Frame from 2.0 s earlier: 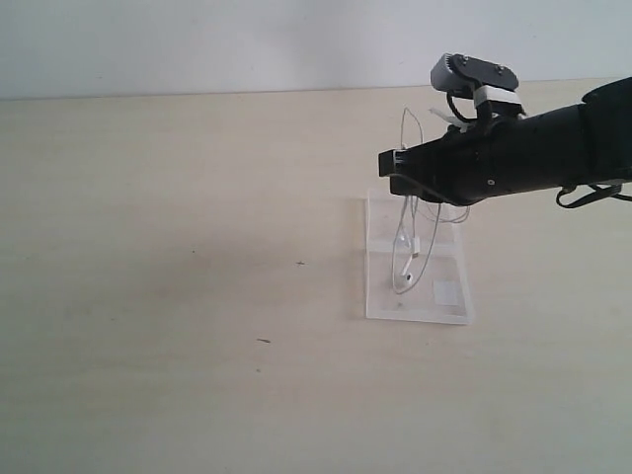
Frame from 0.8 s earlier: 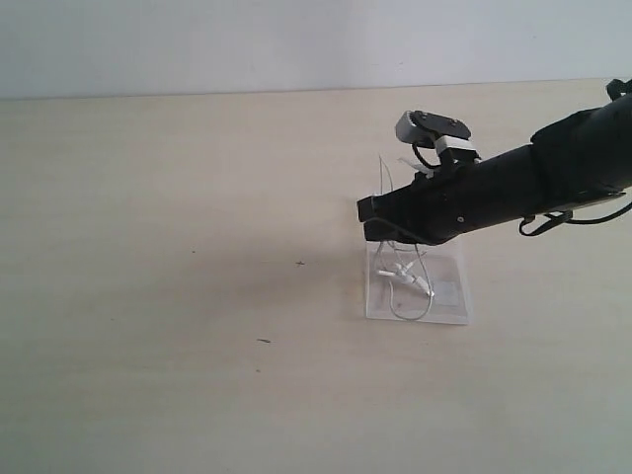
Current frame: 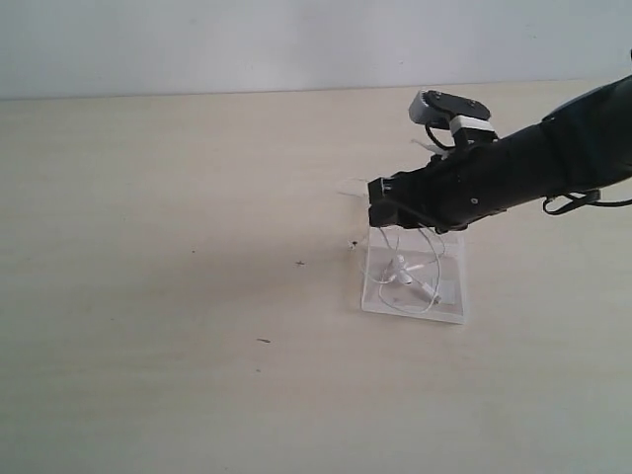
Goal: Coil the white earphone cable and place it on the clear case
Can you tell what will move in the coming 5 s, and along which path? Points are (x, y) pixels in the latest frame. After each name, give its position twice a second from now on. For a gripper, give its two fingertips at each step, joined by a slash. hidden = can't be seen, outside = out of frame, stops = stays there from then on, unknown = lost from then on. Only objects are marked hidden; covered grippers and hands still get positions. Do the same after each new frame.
robot's right gripper: (366, 220)/(400, 223) (393, 229)/(430, 231) (392, 191)/(444, 192) (424, 137)/(457, 136) (498, 137)/(499, 137) (622, 139)/(622, 138) outside outside outside outside outside

